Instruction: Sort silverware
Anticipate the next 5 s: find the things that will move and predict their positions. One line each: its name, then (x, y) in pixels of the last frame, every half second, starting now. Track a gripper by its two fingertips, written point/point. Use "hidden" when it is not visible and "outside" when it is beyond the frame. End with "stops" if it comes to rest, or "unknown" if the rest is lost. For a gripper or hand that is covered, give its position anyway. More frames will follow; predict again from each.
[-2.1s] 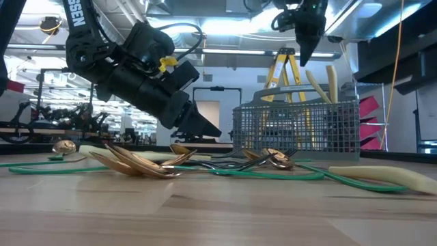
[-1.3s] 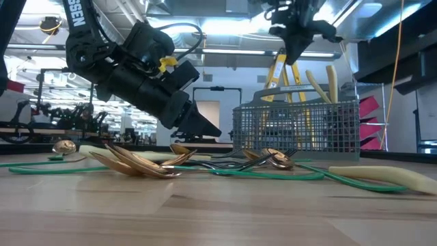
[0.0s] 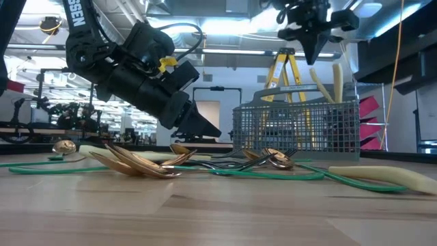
cream-handled knife: (334, 105) (332, 107) (332, 107) (332, 107) (333, 108) (333, 108) (332, 106) (330, 105) (334, 88) (338, 81) (338, 96)
cream-handled knife: (338, 107) (336, 107) (342, 106) (349, 105) (352, 105) (351, 105) (345, 107) (339, 110) stops
robot's right gripper: (310, 65)/(310, 65) (312, 57)/(312, 57) (312, 54)/(312, 54) (336, 73)/(333, 74) (312, 66)/(313, 67) (316, 93)/(321, 89) (312, 90)/(315, 87) (315, 83)/(316, 82) (322, 60)/(323, 60) (334, 55)/(335, 55) (334, 63)/(337, 63)

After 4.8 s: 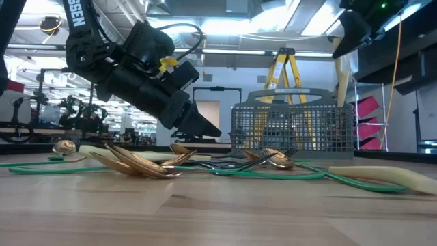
cream-handled knife: (340, 79) (336, 109) (333, 118) (333, 118) (333, 118) (333, 118) hidden hidden hidden (333, 118) (333, 118)
cream-handled knife: (374, 176) (374, 176) (374, 176) (374, 176) (374, 176) (374, 176) (374, 176) (375, 176) (379, 176) (384, 173) (383, 149)
robot's right gripper: (334, 57)/(335, 57) (333, 63)/(336, 62) (317, 37)/(318, 43) (334, 71)/(325, 80) (370, 83)/(339, 80) (351, 128)/(323, 121) (378, 162)/(350, 158) (399, 176)/(369, 174) (415, 191)/(382, 190) (410, 191)/(391, 190) (406, 164)/(387, 164)

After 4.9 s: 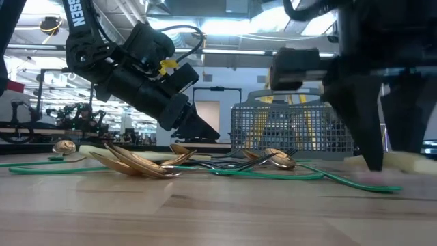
cream-handled knife: (384, 162) (377, 96) (339, 21) (322, 2) (328, 1) (331, 1) (330, 2) (322, 12) (319, 39) (320, 64) (323, 74)
robot's right gripper: (405, 173)/(386, 172) (395, 101)/(376, 102) outside outside outside outside outside outside (311, 15)/(309, 15) (310, 44)/(309, 44) (316, 61)/(315, 61)

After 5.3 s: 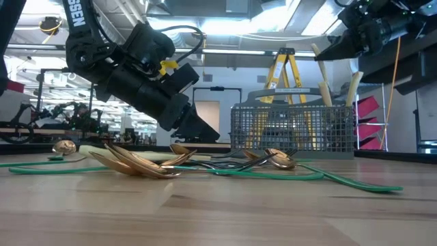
cream-handled knife: (326, 81) (329, 92) (332, 103) (335, 113) stops
robot's left gripper: (217, 138)/(218, 138) (217, 138)/(218, 138) (217, 138)/(218, 138) (217, 136)/(218, 137) (209, 147)/(209, 148) (206, 148)/(207, 150) (204, 152)/(205, 156) (203, 158)/(202, 161) (202, 174)/(201, 179) (203, 174)/(202, 177) (204, 166)/(204, 169)
robot's right gripper: (316, 57)/(314, 58) (317, 59)/(314, 60) (317, 57)/(314, 59) (313, 25)/(308, 28) outside/(322, 2) (294, 43)/(280, 53) (279, 29)/(263, 40) (270, 41)/(255, 50) stops

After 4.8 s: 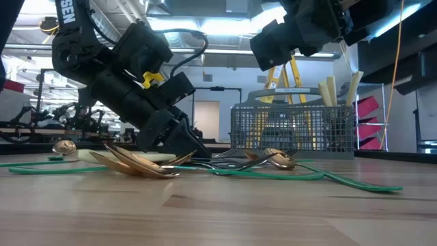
robot's left gripper: (203, 171)/(203, 174) (208, 153)/(208, 155) (218, 134)/(218, 134) (210, 146)/(209, 146) (203, 155)/(202, 156) (202, 157)/(201, 157) (203, 156)/(202, 157) (204, 154)/(203, 156) (207, 148)/(207, 151) (195, 159)/(194, 162) (185, 162)/(184, 165)

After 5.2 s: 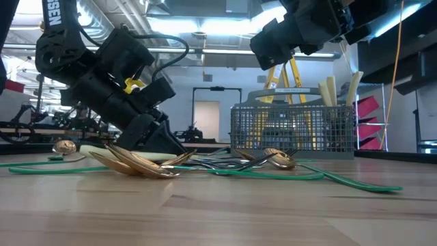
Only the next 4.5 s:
cream-handled knife: (142, 156) (142, 156) (140, 156) (137, 156) (136, 156) (135, 156) stops
robot's left gripper: (184, 163)/(183, 165) (183, 164)/(183, 166) (184, 163)/(181, 165) (190, 154)/(189, 156) (185, 157)/(182, 160) (160, 156)/(154, 158) (165, 146)/(157, 150) (165, 151)/(159, 156) (168, 156)/(160, 162) (164, 163)/(155, 169)

